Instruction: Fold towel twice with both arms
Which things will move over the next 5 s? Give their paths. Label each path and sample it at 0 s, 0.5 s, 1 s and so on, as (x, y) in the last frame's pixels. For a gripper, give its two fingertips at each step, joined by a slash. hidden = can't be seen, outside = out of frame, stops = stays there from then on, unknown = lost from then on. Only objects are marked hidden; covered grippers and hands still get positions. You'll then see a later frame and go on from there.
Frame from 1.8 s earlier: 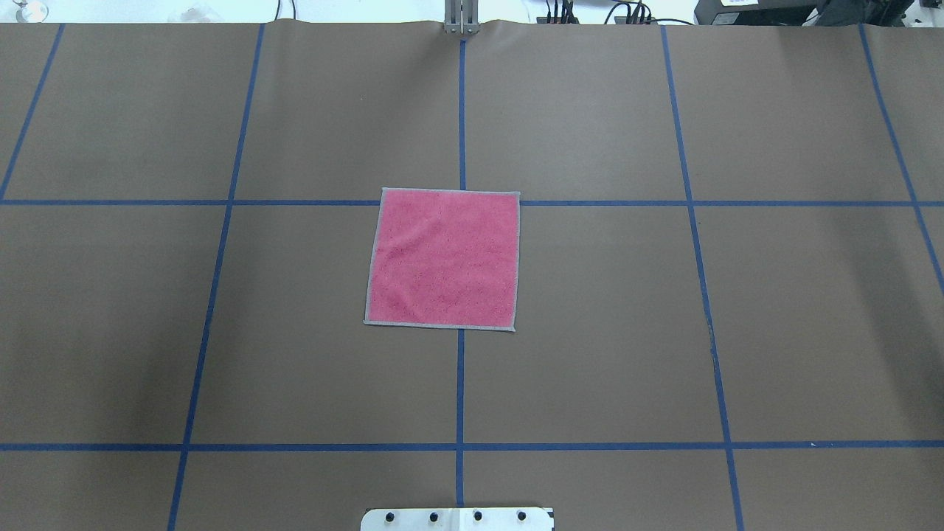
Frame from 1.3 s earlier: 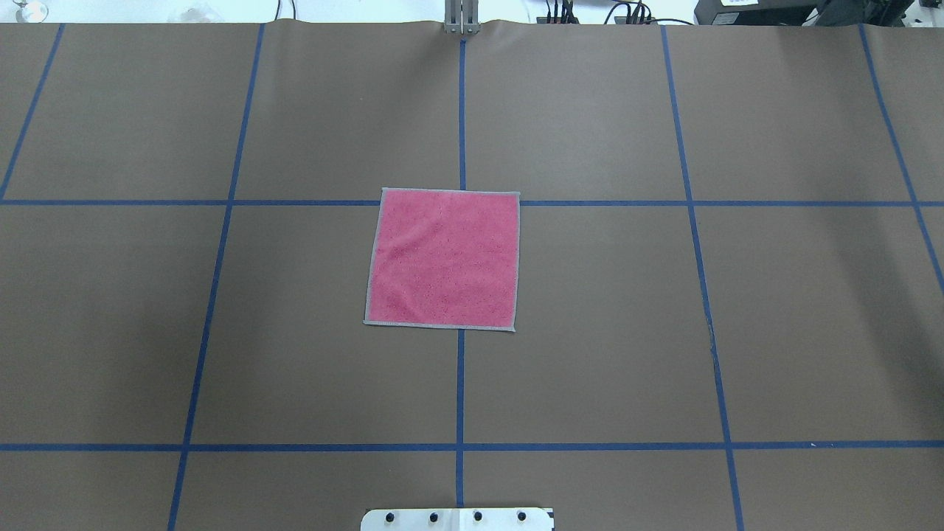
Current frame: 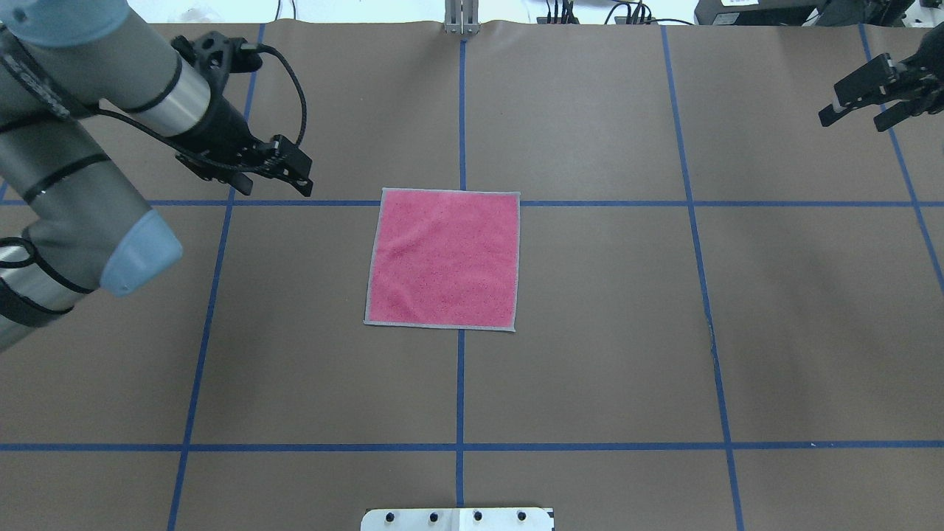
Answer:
robot's left gripper: (252, 189)/(307, 190) (321, 229)/(370, 213) (334, 254)/(381, 237) (351, 286)/(398, 271) (357, 303)/(404, 290) (362, 313)/(405, 302) (367, 313)/(404, 304) (376, 313)/(400, 306) (389, 310)/(390, 310) (392, 309)/(392, 309) (392, 298)/(393, 298)
robot's right gripper: (824, 122)/(875, 126) (723, 149)/(771, 162) (668, 172)/(714, 188) (660, 173)/(707, 191) (659, 174)/(705, 192) (658, 174)/(705, 192) (658, 174)/(705, 192) (659, 174)/(705, 192) (650, 175)/(697, 194) (603, 200)/(650, 223) (514, 254)/(562, 279)

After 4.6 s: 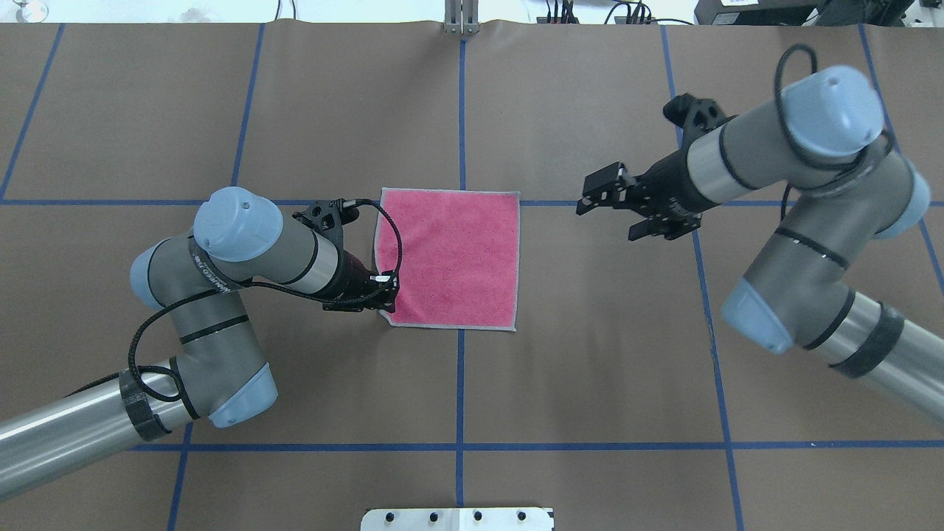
pink and grey towel: (447, 258) (449, 252) (450, 247) (451, 243) (455, 243) (455, 242) (452, 237) stops
robot's left gripper: (392, 308)/(393, 308) (392, 292)/(392, 291) (380, 261)/(380, 261) (388, 251)/(388, 251) (400, 248)/(401, 247) (405, 243)/(406, 243) (398, 237)/(398, 237) (394, 235)/(394, 234) (397, 231)/(397, 230) stops
robot's right gripper: (579, 211)/(627, 234) (510, 258)/(558, 283) (504, 269)/(552, 293) (498, 278)/(546, 304) (486, 287)/(533, 314) (483, 289)/(529, 318) (483, 290)/(529, 318) (483, 289)/(529, 318) (486, 282)/(530, 314) (512, 237)/(547, 278) (487, 235)/(521, 275)

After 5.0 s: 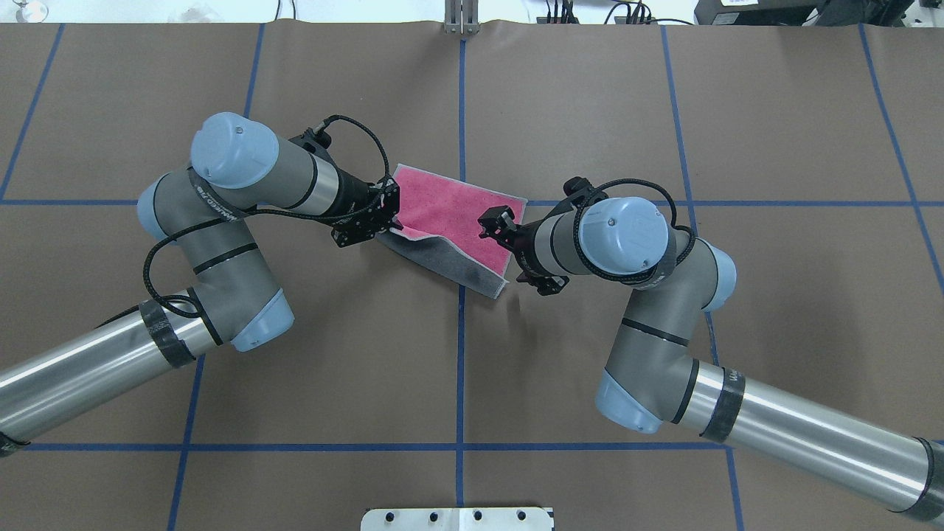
pink and grey towel: (450, 230) (450, 230) (450, 230) (450, 230) (450, 229) (451, 228) (454, 231) (461, 244) stops
robot's left gripper: (398, 228)/(399, 228) (398, 228)/(399, 228) (398, 228)/(399, 228) (398, 228)/(399, 228) (399, 227)/(400, 227) (400, 225)/(401, 225) (398, 234)/(398, 233) (410, 248)/(410, 247) (404, 256)/(404, 256) (399, 242)/(400, 241) (406, 222)/(407, 222)
robot's right gripper: (486, 236)/(520, 276) (477, 253)/(513, 289) (481, 254)/(516, 288) (483, 257)/(506, 279) (492, 266)/(494, 269) (490, 267)/(491, 268) (508, 263)/(508, 264) (517, 266)/(519, 267) (530, 261)/(531, 262) (527, 243)/(528, 244) (522, 235)/(523, 236)

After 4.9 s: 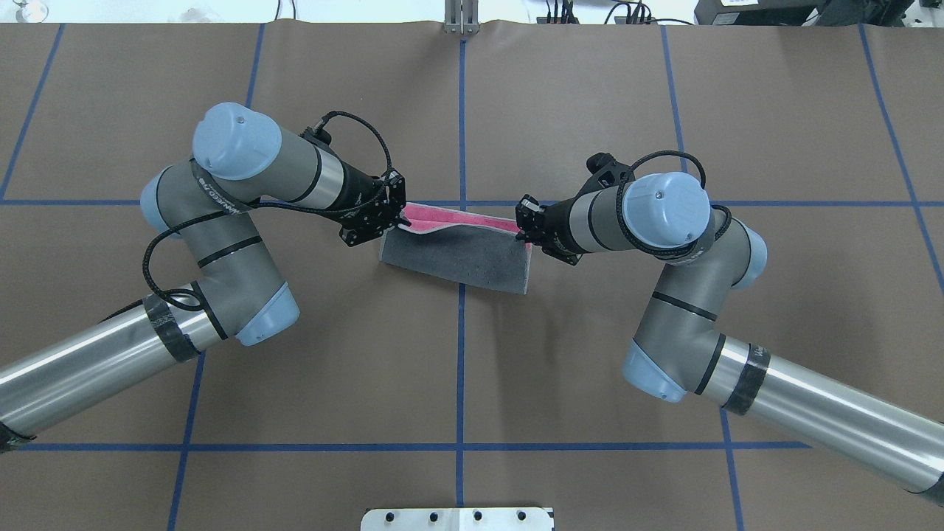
robot's left gripper: (406, 225)/(406, 224) (406, 220)/(407, 219) (406, 219)/(406, 219) (398, 228)/(413, 209) (385, 234)/(418, 192) (377, 196)/(410, 152) (352, 164)/(386, 117) stops
robot's right gripper: (521, 236)/(522, 237) (522, 231)/(523, 232) (520, 229)/(522, 231) (513, 218)/(535, 239) (512, 205)/(548, 240) (511, 204)/(547, 239) (514, 215)/(556, 239) (508, 239)/(553, 261) (501, 260)/(546, 285) (502, 270)/(537, 290) (513, 278)/(515, 279)

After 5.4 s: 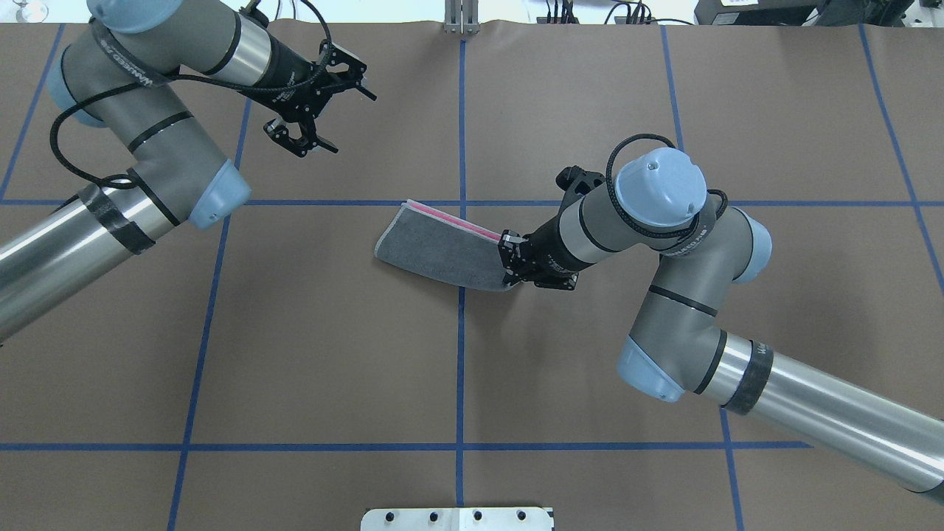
pink and grey towel: (450, 251) (437, 283) (418, 293) (412, 297) stops
robot's left gripper: (336, 148)/(371, 100) (323, 134)/(357, 84) (318, 131)/(352, 82) (315, 128)/(350, 79) (314, 131)/(350, 83) (326, 169)/(362, 123) (339, 274)/(376, 233) (354, 335)/(392, 296) (363, 359)/(401, 324) (368, 364)/(402, 333) (378, 372)/(404, 349)
robot's right gripper: (508, 280)/(508, 280) (456, 329)/(456, 329) (390, 335)/(391, 336) (381, 321)/(403, 330) (423, 277)/(473, 298) (470, 204)/(520, 230) (545, 169)/(592, 190) (566, 160)/(614, 180) stops

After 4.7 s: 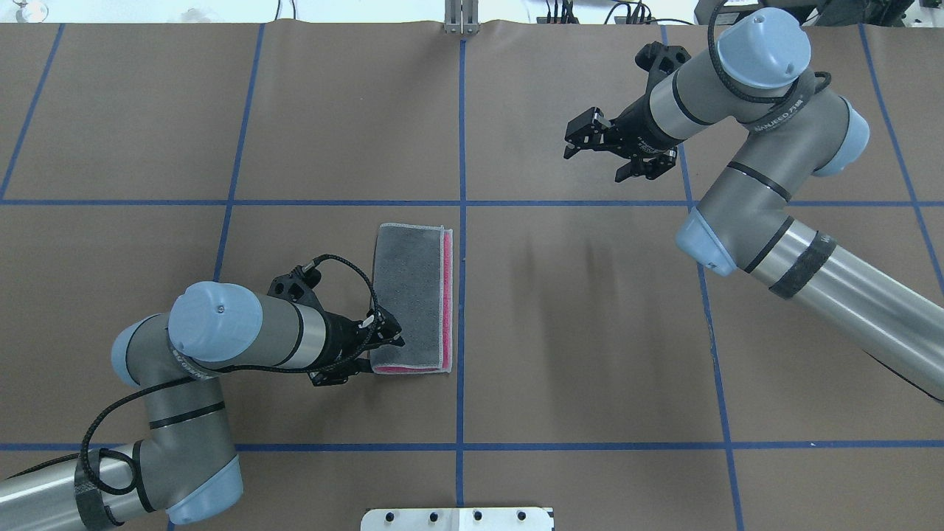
pink and grey towel: (411, 298) (411, 298) (414, 300) (419, 304) (419, 288) (413, 273) (404, 264) (401, 256) (398, 248) stops
robot's left gripper: (375, 367)/(402, 342) (381, 373)/(405, 351) (400, 363)/(401, 362) (427, 357)/(428, 356) (426, 294)/(426, 293) (405, 246)/(406, 245) (387, 243)/(388, 242) (377, 224)/(377, 223) (384, 214)/(384, 213) (394, 208)/(394, 208) (393, 212)/(404, 197)

